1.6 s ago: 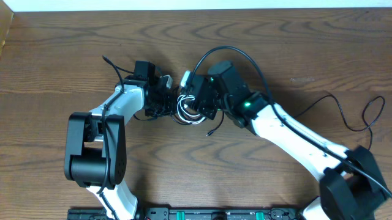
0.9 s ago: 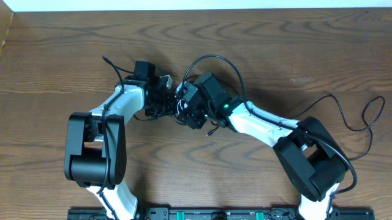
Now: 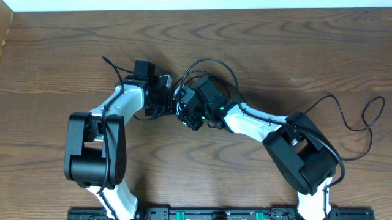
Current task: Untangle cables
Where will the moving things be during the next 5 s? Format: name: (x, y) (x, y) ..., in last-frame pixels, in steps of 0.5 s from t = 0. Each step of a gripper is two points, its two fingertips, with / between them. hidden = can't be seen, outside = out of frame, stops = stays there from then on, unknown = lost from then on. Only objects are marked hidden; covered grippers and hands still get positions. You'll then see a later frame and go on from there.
white cable: (187, 109) (188, 110) (188, 111) (188, 112) (185, 113) (185, 115) (182, 116) (180, 117) (179, 119) (179, 120) (178, 122)
short black cable: (192, 104) (192, 104) (192, 104) (192, 104) (191, 104) (191, 106) (190, 108) (189, 111) (189, 113) stops
robot's right gripper: (179, 117)/(182, 114) (174, 115)/(184, 104) (176, 109)/(183, 105) (177, 114)/(184, 110) (168, 117)/(173, 114) (166, 119)/(170, 116) (166, 115)/(166, 115) (167, 110)/(167, 110) (171, 109)/(172, 110) (172, 109)/(173, 110) (162, 117)/(167, 117)

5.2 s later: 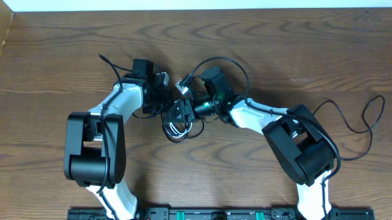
white cable: (178, 123) (182, 122) (185, 120) (188, 117) (190, 113) (192, 110) (194, 110) (195, 111) stops
short black cable: (187, 115) (188, 115) (189, 114) (190, 113) (192, 112) (193, 111) (194, 111) (196, 111) stops
robot's left gripper: (170, 108)/(175, 108) (170, 108)/(175, 108) (170, 108)/(175, 108) (166, 110)/(175, 108) (159, 107)/(172, 103) (161, 129)/(173, 124) (167, 125)/(179, 120) (165, 123)/(178, 118) stops
robot's right gripper: (164, 119)/(170, 120) (168, 127)/(170, 127) (176, 122)/(176, 122) (188, 109)/(188, 109) (191, 108)/(191, 108) (194, 107)/(194, 107) (197, 108)/(197, 108) (194, 112)/(194, 112) (191, 116)/(191, 116) (194, 119)/(194, 119) (194, 119)/(194, 119)

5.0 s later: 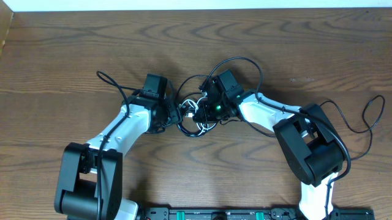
white cable: (196, 112) (196, 112) (190, 112) (183, 108) (182, 100) (191, 97) (196, 96) (203, 100) (210, 101) (219, 100) (209, 106)
short black cable: (198, 112) (198, 112) (193, 111) (188, 109) (186, 107) (188, 106) stops
robot's left gripper: (163, 123)/(180, 117) (167, 126)/(184, 120) (174, 125)/(176, 125) (162, 122)/(162, 122) (161, 119)/(162, 119) (161, 119)/(162, 119) (160, 119)/(163, 119) (153, 120)/(167, 117) (153, 120)/(167, 117) (151, 120)/(168, 117) (158, 111)/(164, 110)
robot's right gripper: (194, 119)/(194, 119) (194, 118)/(194, 118) (182, 106)/(182, 106) (183, 100)/(183, 100) (183, 86)/(183, 86) (202, 65)/(202, 65) (209, 63)/(209, 63) (222, 69)/(222, 69) (237, 66)/(237, 66) (270, 66)/(270, 66) (262, 87)/(262, 87)

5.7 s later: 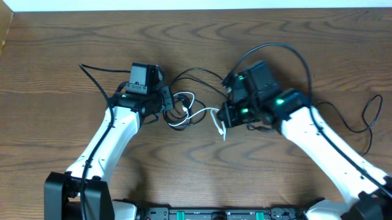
white cable: (197, 114) (189, 112) (184, 112) (188, 118) (192, 124) (192, 125) (192, 125) (192, 125) (192, 125) (191, 127) (190, 130)
short black cable: (189, 103) (181, 95) (179, 100) (179, 106) (181, 110) stops
long black cable: (317, 122) (309, 117) (305, 115) stops
robot's left gripper: (169, 100)/(170, 99) (155, 80)/(156, 79) (152, 84)/(152, 83) (150, 101)/(150, 100) (148, 116)/(163, 102) (151, 116)/(169, 108) (173, 124)/(179, 123) (178, 122)/(184, 121) (176, 121)/(181, 119) (174, 126)/(179, 124) (175, 128)/(176, 127)
robot's right gripper: (217, 117)/(217, 117) (206, 128)/(206, 128) (197, 118)/(207, 115) (201, 107)/(222, 102) (205, 102)/(231, 97) (225, 89)/(251, 90) (223, 93)/(250, 95) (223, 95)/(250, 96) (224, 96)/(251, 97) stops

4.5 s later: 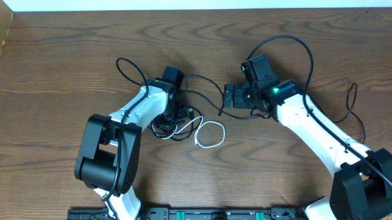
white cable: (191, 127) (190, 130) (195, 130) (202, 126) (205, 125) stops
short black cable: (182, 111) (181, 112) (189, 106) (202, 103) (204, 105) (205, 105) stops
robot's left gripper: (174, 126)/(179, 124) (175, 128)/(176, 127) (183, 111)/(184, 110) (196, 105)/(197, 106) (203, 107)/(204, 107) (207, 107)/(208, 108) stops
robot's right gripper: (224, 96)/(251, 98) (224, 98)/(251, 99) (207, 100)/(231, 98) (203, 84)/(217, 89) (207, 83)/(214, 91) (207, 83)/(214, 90) (200, 91)/(208, 100) (204, 82)/(217, 97) (208, 88)/(212, 93) (211, 91)/(211, 91) (213, 92)/(213, 92)

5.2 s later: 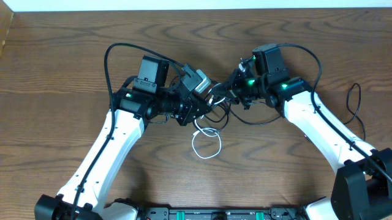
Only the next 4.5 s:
white cable: (207, 125) (207, 125) (209, 125) (215, 127) (217, 126) (210, 124) (200, 122) (193, 121) (190, 121) (188, 119)
short black cable: (208, 107) (208, 107) (209, 108) (215, 109) (216, 108) (210, 106) (203, 106) (197, 106) (195, 106) (193, 105)
robot's left gripper: (207, 104)/(211, 110) (207, 104)/(214, 112) (214, 110)/(215, 111) (214, 109)/(215, 110) (211, 104)/(212, 105) (190, 75)/(191, 75) (176, 74)/(177, 73) (172, 72)/(172, 71) (181, 73)/(181, 72) (185, 71)/(185, 70)
robot's right gripper: (213, 92)/(213, 92) (213, 92)/(213, 92) (215, 93)/(215, 93) (230, 97)/(230, 97) (232, 91)/(249, 104) (238, 85)/(260, 102) (224, 95)/(241, 97) (197, 112)/(211, 100) (179, 117)/(194, 98) (177, 101)/(192, 85)

